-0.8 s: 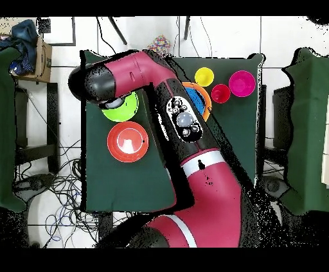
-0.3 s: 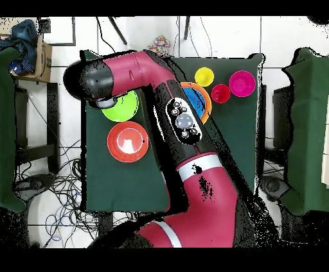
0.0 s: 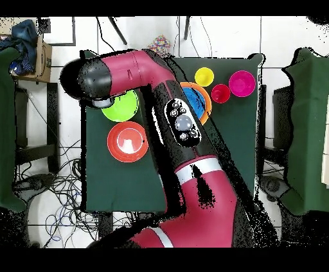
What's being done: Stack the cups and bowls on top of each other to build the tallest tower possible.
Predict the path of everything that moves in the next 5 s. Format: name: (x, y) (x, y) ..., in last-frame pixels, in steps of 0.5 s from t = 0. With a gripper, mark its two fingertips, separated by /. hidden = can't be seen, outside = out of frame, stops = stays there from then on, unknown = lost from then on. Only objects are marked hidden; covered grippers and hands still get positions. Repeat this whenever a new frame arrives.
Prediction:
green bowl: (120, 104) (120, 104) (120, 104) (120, 104) (118, 102) (122, 103) (128, 106) (132, 109) (127, 112) stops
red-orange bowl: (127, 142) (127, 142) (127, 142) (127, 142) (127, 142) (127, 142) (127, 146) (128, 150) stops
gripper: (98, 90)/(110, 88) (101, 90)/(113, 89) (102, 92)/(114, 90) (105, 98)/(116, 95) (114, 103)/(124, 101) (123, 112)/(132, 109) (133, 116)/(141, 113) (139, 119)/(147, 116) (141, 116)/(150, 113) (142, 108)/(151, 106) (141, 108)/(151, 106)

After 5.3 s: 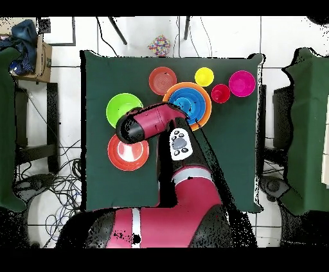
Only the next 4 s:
green bowl: (124, 111) (123, 110) (122, 109) (119, 108) (118, 109) (121, 109) (126, 108) (135, 113) (147, 117)
gripper: (140, 109)/(149, 107) (137, 115)/(146, 112) (135, 114)/(141, 113) (135, 109)/(137, 108) (133, 106)/(134, 106) (139, 105)/(139, 105) (145, 105)/(145, 105) (155, 111)/(155, 111) (168, 116)/(168, 116)

